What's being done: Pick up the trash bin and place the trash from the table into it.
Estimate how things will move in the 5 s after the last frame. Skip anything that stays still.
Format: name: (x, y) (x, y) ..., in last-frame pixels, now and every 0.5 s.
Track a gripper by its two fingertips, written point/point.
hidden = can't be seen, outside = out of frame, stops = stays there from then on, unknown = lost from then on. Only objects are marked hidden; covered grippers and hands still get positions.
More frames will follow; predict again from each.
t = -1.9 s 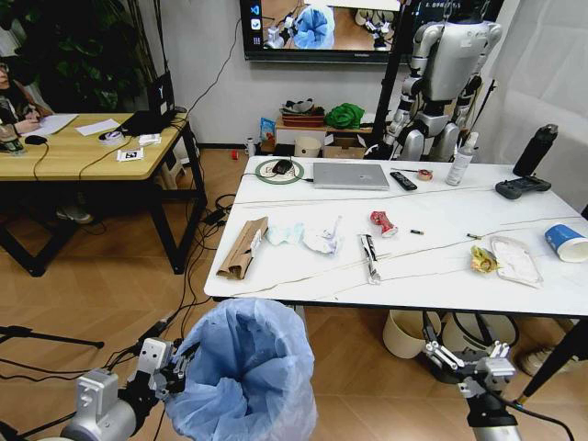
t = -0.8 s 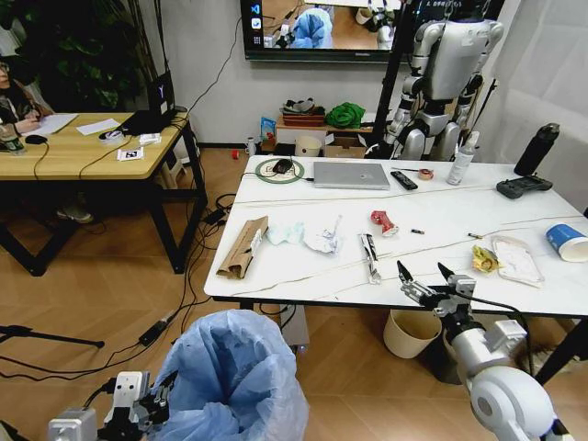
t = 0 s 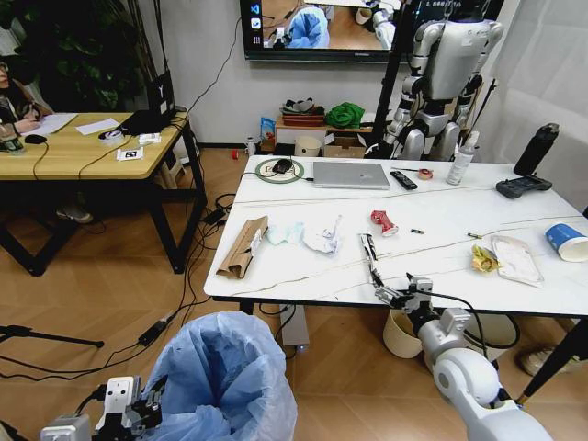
trash bin with blue liner: (221, 388) (221, 387) (222, 386) (223, 386) (223, 386) (223, 386) (224, 386) (231, 387) (245, 388) (265, 382) (274, 379)
long black and white wrapper: (370, 258) (370, 258) (370, 258) (370, 258) (372, 257) (373, 255) (376, 253) (389, 250) (408, 240) (400, 234) (376, 231)
robot's left gripper: (163, 378)/(163, 378) (161, 378)/(162, 378) (161, 378)/(162, 378) (163, 377)/(163, 377) (163, 376)/(163, 376) (163, 376)/(163, 376) (163, 375)/(164, 375) (173, 373)/(173, 373) (192, 367)/(192, 367) (218, 356)/(218, 356) (232, 346)/(232, 346)
robot's right gripper: (405, 275)/(375, 275) (393, 271)/(364, 270) (392, 267)/(364, 268) (391, 264)/(361, 268) (390, 267)/(364, 271) (382, 268)/(373, 269) (379, 268)/(379, 268) (399, 268)/(398, 268) (416, 257)/(416, 257) (415, 261)/(415, 261) (389, 253)/(389, 253)

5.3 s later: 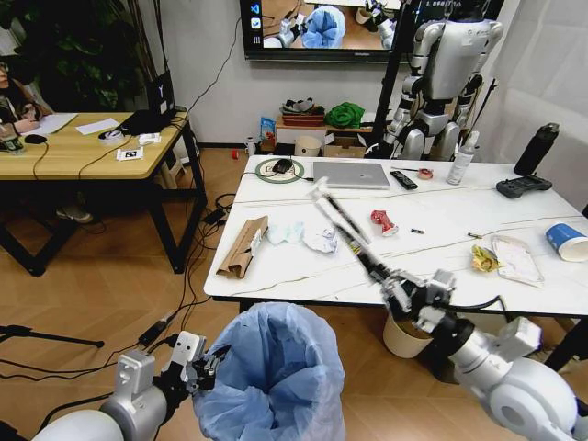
trash bin with blue liner: (271, 378) (274, 381) (271, 380) (269, 379) (268, 379) (263, 377) (258, 374) (259, 376) (262, 379) (261, 382) (256, 386)
long black and white wrapper: (348, 231) (293, 288) (266, 260) (243, 250) (222, 265) (231, 288) (239, 312) (245, 338) (248, 366) (242, 371) (236, 376)
robot's left gripper: (227, 346)/(227, 346) (227, 351)/(228, 351) (226, 352)/(226, 352) (223, 351)/(223, 351) (224, 348)/(224, 348) (220, 347)/(220, 347) (217, 343)/(217, 343) (217, 344)/(217, 344) (220, 347)/(220, 347) (218, 355)/(218, 355) (207, 359)/(207, 359)
robot's right gripper: (367, 258)/(367, 258) (323, 309)/(323, 309) (295, 290)/(295, 290) (266, 279)/(266, 280) (246, 294)/(246, 294) (250, 325)/(250, 326) (261, 337)/(261, 337) (266, 339)/(259, 347) (274, 330)/(253, 361) (284, 282)/(261, 312) (300, 223)/(272, 225)

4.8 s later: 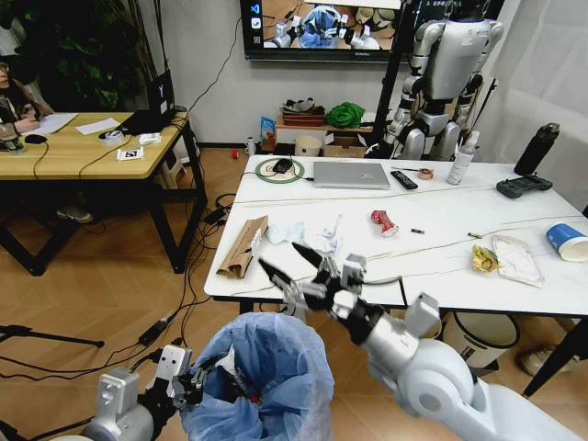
robot's right gripper: (293, 243)/(266, 258) (289, 213)/(258, 209) (250, 233)/(218, 229) (253, 246)/(220, 242) (263, 249)/(231, 246) (264, 251)/(233, 247) (260, 254)/(229, 252) (258, 257)/(226, 256) (261, 257)/(230, 257) stops

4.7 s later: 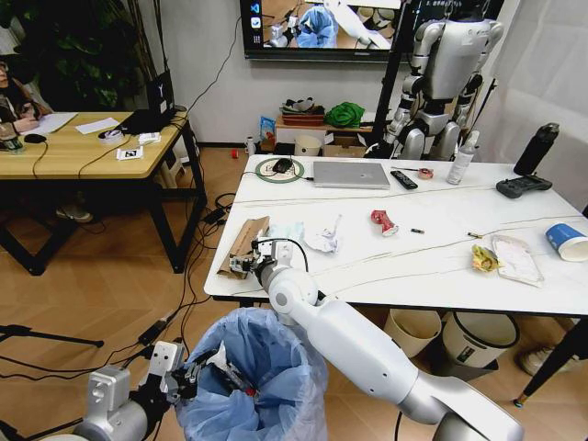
brown cardboard piece: (244, 248) (244, 248) (242, 248) (234, 246) (236, 238) (241, 211) (229, 230) (211, 260) (202, 288) (222, 307) (224, 315)
robot's right gripper: (263, 257)/(233, 256) (261, 256)/(231, 256) (252, 258)/(232, 258) (244, 259)/(241, 259) (247, 252)/(247, 252) (260, 228)/(260, 228) (243, 233)/(243, 233) (221, 283)/(221, 283) (245, 315)/(245, 315) (263, 331)/(263, 332) (259, 335)/(259, 335)

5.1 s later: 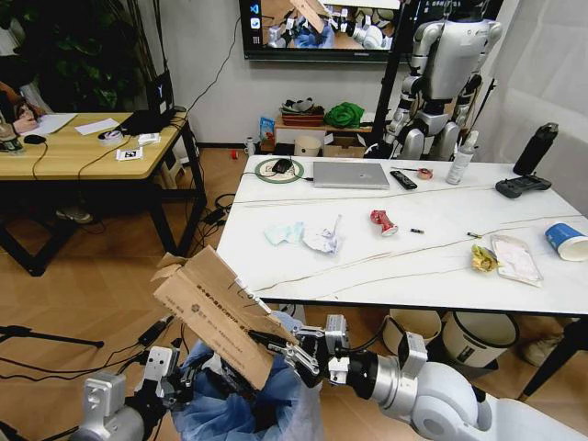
trash bin with blue liner: (248, 386) (248, 385) (249, 383) (250, 383) (252, 382) (252, 381) (252, 381) (252, 380) (252, 378) (252, 375) (253, 373)
brown cardboard piece: (222, 315) (214, 311) (219, 354) (237, 368) (251, 379) (250, 379) (249, 379) (248, 376) (247, 374) stops
robot's right gripper: (256, 334)/(256, 334) (248, 326)/(247, 330) (254, 316)/(241, 341) (263, 309)/(242, 349) (283, 257)/(257, 283) (330, 222)/(299, 231) (339, 213)/(310, 217) (320, 217)/(293, 222) (297, 227)/(270, 233) (286, 232)/(260, 239) (286, 228)/(260, 233)

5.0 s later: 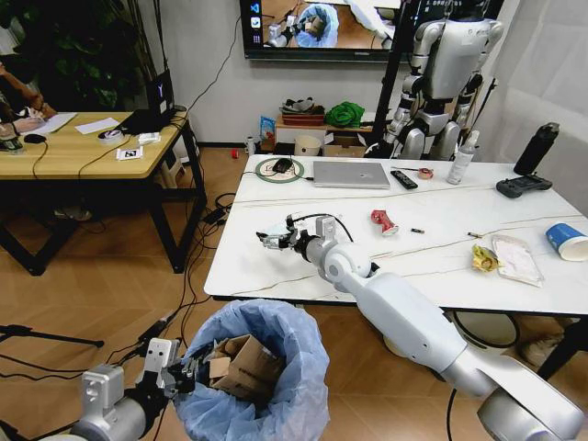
light blue crumpled tissue: (285, 233) (285, 233) (285, 233) (285, 233) (285, 233) (285, 233) (283, 233) (282, 233) (280, 231) (274, 230) (250, 228)
robot's right gripper: (286, 228)/(260, 233) (293, 225)/(267, 229) (296, 227)/(271, 231) (296, 233)/(272, 236) (296, 235)/(271, 238) (297, 233)/(273, 236) (295, 233)/(274, 236) (289, 236)/(281, 237) (284, 237)/(284, 237) (282, 226)/(282, 226) (270, 224)/(270, 224)

